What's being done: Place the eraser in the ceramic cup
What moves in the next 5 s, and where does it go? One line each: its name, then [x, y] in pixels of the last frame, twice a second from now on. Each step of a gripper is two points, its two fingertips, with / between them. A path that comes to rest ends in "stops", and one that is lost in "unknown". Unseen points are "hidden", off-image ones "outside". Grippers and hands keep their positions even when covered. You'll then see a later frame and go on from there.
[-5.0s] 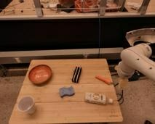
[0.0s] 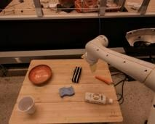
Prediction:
robot gripper: [84, 59]/[93, 72] [83, 61]/[92, 73] [81, 63]/[91, 73] [80, 65]/[90, 74] [79, 66]/[88, 75] [77, 68]/[87, 75] [76, 70]/[86, 76] [75, 72]/[85, 77] [74, 74]/[83, 77] [72, 76]/[82, 78] [71, 77]/[81, 78]

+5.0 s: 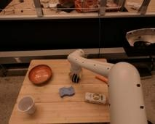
black and white striped eraser: [77, 75] [74, 75] [70, 75] [67, 76] [64, 76] [61, 76] [57, 77] [54, 77] [51, 77] [48, 77] [45, 78]
robot gripper: [71, 77]/[81, 78] [68, 78]/[78, 79] [65, 78]/[75, 79] [62, 78]/[72, 79] [58, 78]/[68, 79] [55, 79]/[65, 79] [52, 79]/[62, 79] [49, 79]/[59, 79] [46, 79]/[56, 80] [43, 79]/[53, 80] [39, 80]/[50, 80]

